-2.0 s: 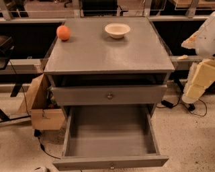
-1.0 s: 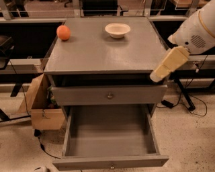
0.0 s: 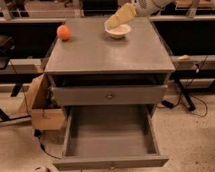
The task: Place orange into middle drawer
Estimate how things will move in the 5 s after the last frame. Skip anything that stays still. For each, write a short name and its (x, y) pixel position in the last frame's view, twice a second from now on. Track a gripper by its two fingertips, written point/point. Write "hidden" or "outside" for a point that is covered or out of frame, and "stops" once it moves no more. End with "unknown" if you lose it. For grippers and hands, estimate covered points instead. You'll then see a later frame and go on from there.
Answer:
robot gripper with yellow fingers: (107, 26)/(112, 25) (105, 26)/(110, 25) (93, 30)/(98, 28) (76, 33)/(82, 30) (61, 32)/(67, 28) (61, 32)/(67, 28) (62, 31)/(68, 27) (60, 28)/(67, 25) (58, 25)/(65, 23) (56, 25)/(63, 23) (54, 26)/(62, 24)

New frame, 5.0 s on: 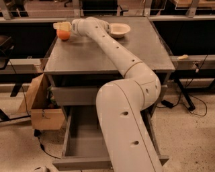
orange: (63, 33) (63, 33) (63, 33) (63, 33) (63, 33) (67, 30) (70, 28) (74, 31) (73, 33) (73, 36) (74, 42)
robot gripper with yellow fingers: (54, 26)/(62, 24) (52, 26)/(59, 24) (50, 27)/(57, 25) (53, 29)/(56, 26) (54, 29)/(56, 26) (57, 26)/(60, 23) (61, 23)/(63, 20) (63, 26)/(65, 23) (62, 29)/(64, 26) (62, 31)/(64, 28) (62, 38)/(65, 35)

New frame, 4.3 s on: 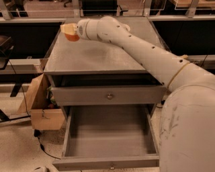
orange: (72, 34) (73, 40) (74, 46) (81, 59) (98, 84) (110, 108) (105, 120) (99, 124) (96, 122) (98, 124) (100, 127)
robot gripper with yellow fingers: (61, 29)/(64, 26) (62, 36)/(65, 33) (62, 43)/(65, 39) (69, 57)/(72, 53) (87, 82)/(90, 78) (99, 106)/(102, 103) (96, 117)/(98, 114) (91, 120)/(92, 117) (89, 117)/(91, 115) (91, 120)/(92, 118) (92, 122)/(94, 120)

